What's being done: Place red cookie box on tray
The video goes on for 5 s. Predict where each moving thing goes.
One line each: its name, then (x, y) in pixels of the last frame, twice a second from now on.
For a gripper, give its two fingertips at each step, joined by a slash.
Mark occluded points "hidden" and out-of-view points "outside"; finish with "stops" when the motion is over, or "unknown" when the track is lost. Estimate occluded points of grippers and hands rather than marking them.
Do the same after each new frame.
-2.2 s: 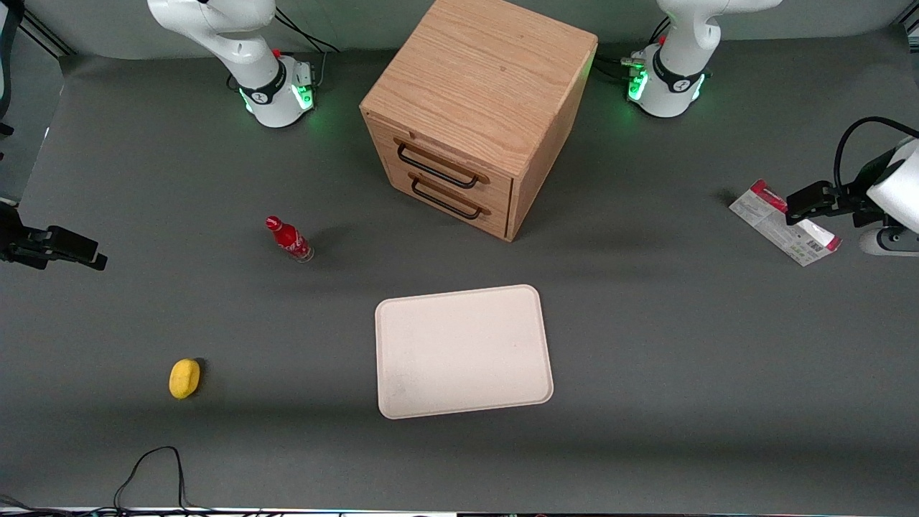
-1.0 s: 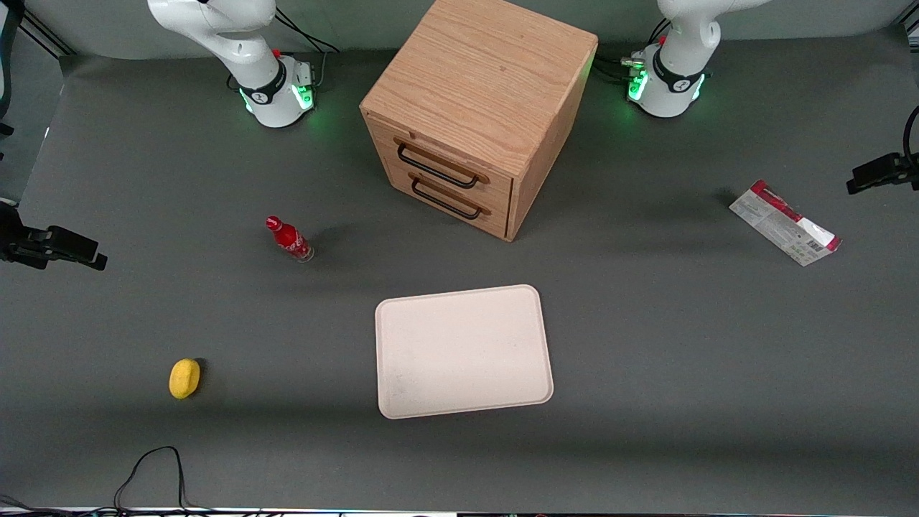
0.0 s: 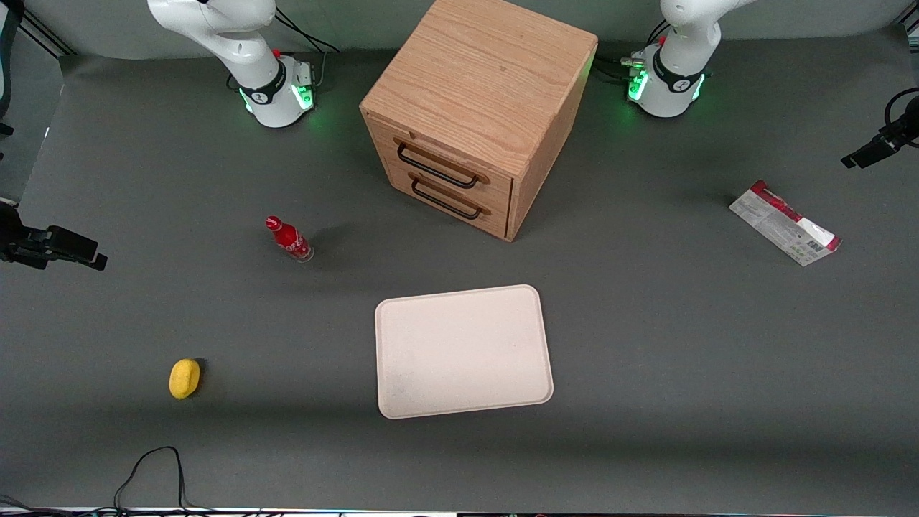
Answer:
red and white cookie box: (784, 223) (784, 223) (784, 223) (784, 223) (786, 223) (810, 216) (885, 178) (906, 168) (814, 244) (674, 276) (576, 286)
gripper: (846, 163)/(881, 135) (811, 189)/(839, 162) (782, 216)/(806, 192) (776, 226)/(798, 203) (783, 221)/(787, 217) (804, 217)/(805, 216) (909, 170)/(910, 169) outside (822, 252)/(823, 252) (665, 272)/(667, 272) (566, 263)/(567, 263)

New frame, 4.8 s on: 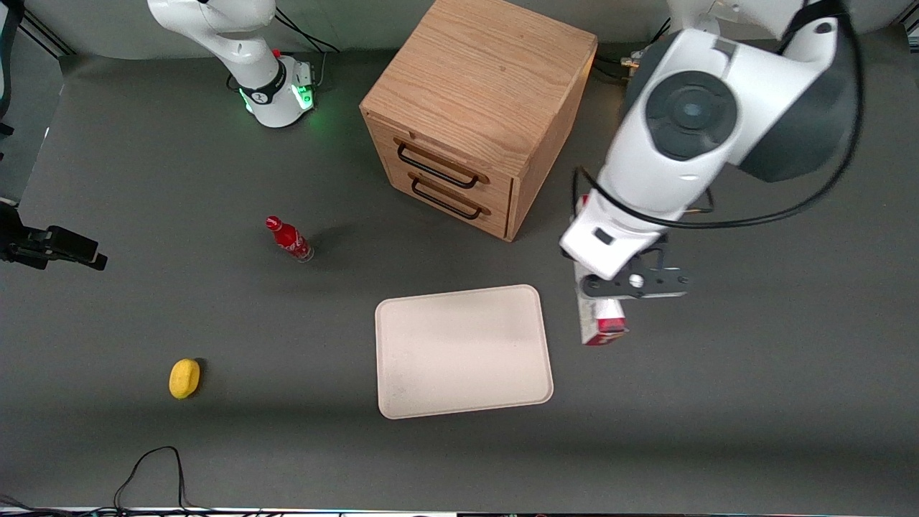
red and white cookie box: (600, 271) (551, 301) (529, 328) (523, 336) stops
gripper: (597, 264)/(599, 264) (544, 283)/(546, 283) (524, 322)/(525, 322) (520, 333)/(521, 333) (513, 334)/(529, 331) (511, 300)/(558, 294) (556, 225)/(614, 218) (682, 203)/(744, 197) (738, 214)/(798, 210) (782, 221)/(843, 218) (785, 224)/(845, 220)

